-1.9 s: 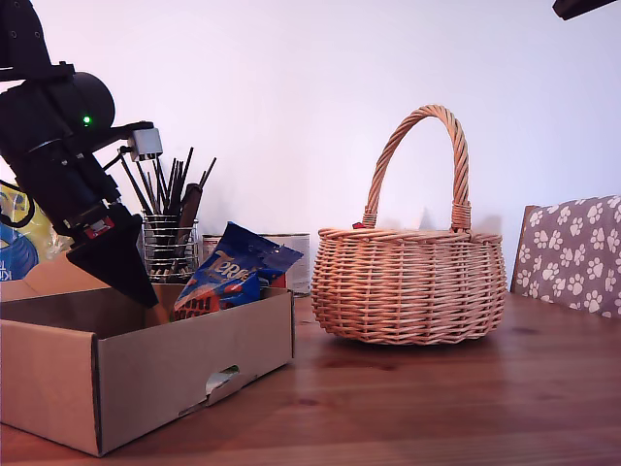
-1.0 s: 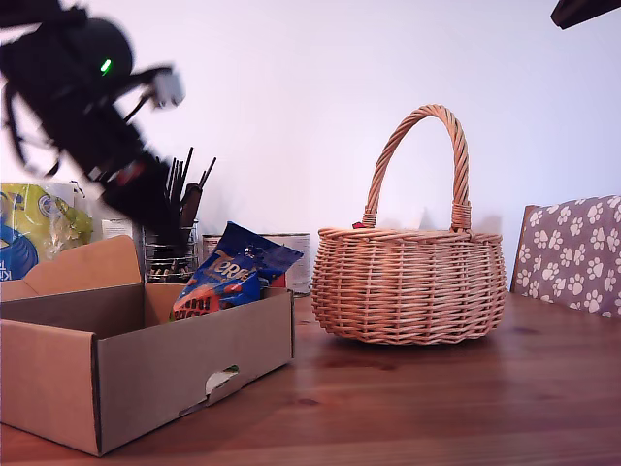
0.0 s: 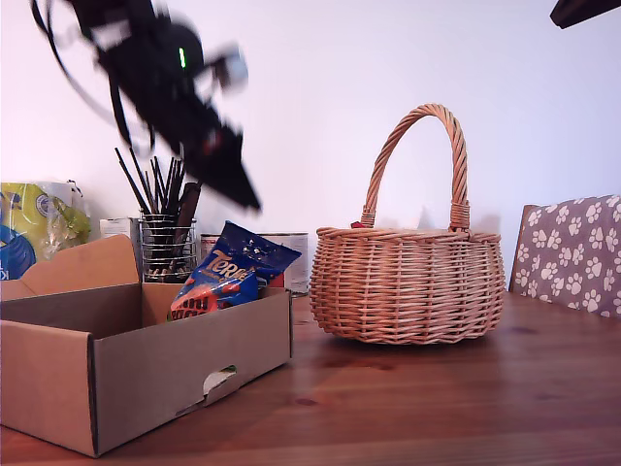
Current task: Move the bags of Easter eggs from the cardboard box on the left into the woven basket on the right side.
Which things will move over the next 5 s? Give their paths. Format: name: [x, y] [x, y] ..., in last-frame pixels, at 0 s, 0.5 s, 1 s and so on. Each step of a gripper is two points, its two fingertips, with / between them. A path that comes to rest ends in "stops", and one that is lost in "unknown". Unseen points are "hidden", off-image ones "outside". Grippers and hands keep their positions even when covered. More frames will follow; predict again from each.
blue bag of mini chocolate eggs: [230, 284] [234, 289] [237, 293] [240, 297] [237, 289] [224, 265] [226, 225] [250, 192] [257, 228] [261, 281] [263, 302]
open cardboard box: [131, 347] [131, 347] [131, 347] [131, 347] [131, 347] [133, 344] [142, 334] stops
robot's left gripper: [245, 200]/[259, 202] [222, 258]/[234, 249] [232, 264]/[243, 250] [261, 295]/[267, 281] [261, 288]/[262, 284] [246, 245]/[247, 244] [236, 195]/[236, 194] [260, 156]/[260, 156] [293, 125]/[293, 125] [404, 86]/[405, 86] [286, 164]/[286, 163]
robot's right gripper: [555, 23]/[556, 23] [555, 22]/[556, 23] [542, 12]/[543, 12] [537, 28]/[537, 28] [533, 33]/[534, 33] [533, 33]/[534, 34] [533, 33]/[534, 33] [533, 34]/[534, 34] [533, 34]/[534, 34] [536, 39]/[537, 39] [538, 42]/[539, 42]

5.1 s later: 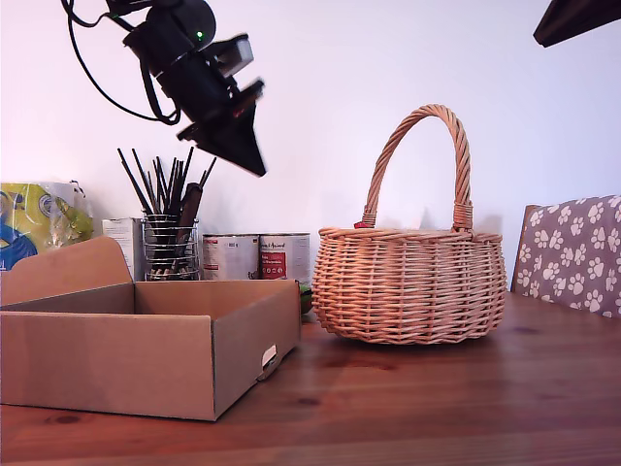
blue bag of mini chocolate eggs: [263, 302] [263, 302] [263, 302] [263, 302] [263, 302] [263, 302] [263, 302] [263, 302] [261, 300] hidden [233, 274]
robot's left gripper: [267, 174]/[267, 174] [265, 173]/[265, 173] [261, 156]/[285, 156] [270, 211]/[302, 216] [269, 258]/[301, 267] [266, 283]/[302, 288] [261, 279]/[301, 276] [254, 303]/[294, 295] [258, 300]/[274, 298] [256, 296]/[258, 296] [241, 285]/[242, 285]
robot's right gripper: [537, 42]/[538, 42] [525, 36]/[526, 36] [524, 35]/[524, 35] [523, 35]/[524, 35] [523, 36]/[523, 37] [517, 26]/[518, 27] [508, 8]/[509, 8] [508, 7]/[509, 8] outside stops

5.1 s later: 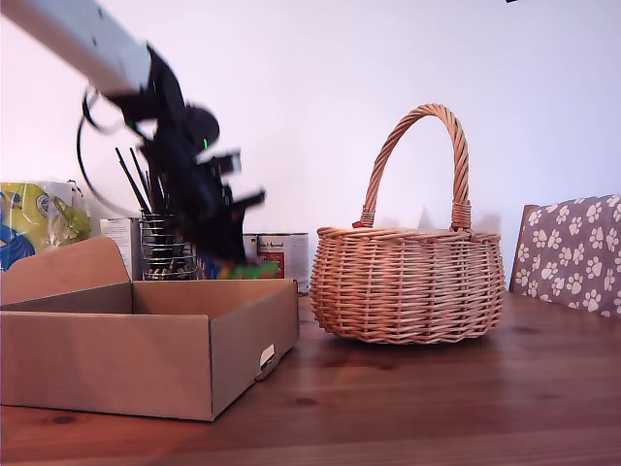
blue bag of mini chocolate eggs: [233, 274] [313, 221] [393, 168] [405, 168] [397, 212] [396, 231] stops
robot's left gripper: [241, 271]/[242, 271] [267, 187]/[267, 186] [406, 138]/[407, 137] [399, 155]/[400, 155] [399, 174]/[411, 168] [368, 198]/[372, 196] [313, 154]/[313, 154] [216, 2]/[217, 1] [111, 54]/[112, 54] [69, 60]/[70, 60] outside
robot's right gripper: outside outside [507, 3]/[508, 3] [507, 3]/[508, 3] [507, 3]/[508, 3] [523, 15]/[524, 15] [565, 27]/[566, 27] [560, 23]/[561, 23] [554, 18]/[555, 18] outside outside

